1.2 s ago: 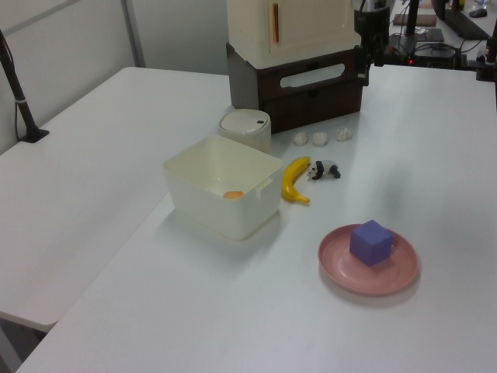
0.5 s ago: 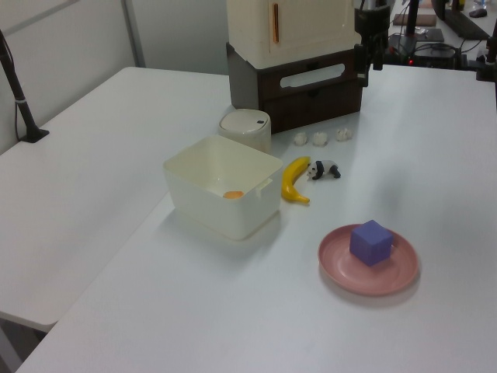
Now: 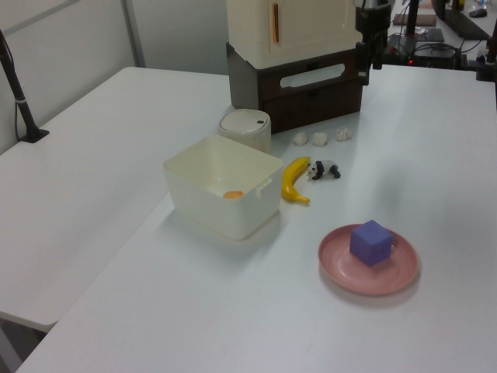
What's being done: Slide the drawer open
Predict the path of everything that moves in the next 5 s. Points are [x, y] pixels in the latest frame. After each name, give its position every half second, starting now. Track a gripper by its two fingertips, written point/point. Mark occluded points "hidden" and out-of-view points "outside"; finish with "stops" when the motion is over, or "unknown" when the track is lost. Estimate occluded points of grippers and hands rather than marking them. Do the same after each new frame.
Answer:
dark brown drawer with white handle: [299, 66] [299, 66] [299, 66] [299, 66] [299, 66] [299, 66] [299, 66] [299, 66] [299, 66] [302, 69] [309, 75]
gripper: [376, 69]/[364, 83] [363, 49]/[354, 64] [353, 45]/[349, 63] [335, 57]/[332, 77] [333, 58]/[330, 78] [323, 70]/[323, 90] [314, 69]/[318, 88] [311, 72]/[316, 88] [309, 81]/[315, 95] [311, 87]/[315, 97] [320, 93]/[326, 102]

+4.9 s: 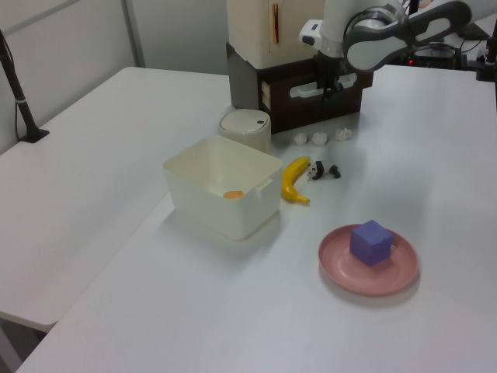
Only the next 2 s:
dark brown drawer with white handle: [308, 75] [315, 80] stops
gripper: [319, 92]/[324, 101] [327, 97]/[333, 106] [339, 87]/[345, 101] [355, 81]/[350, 96] [370, 68]/[358, 81]

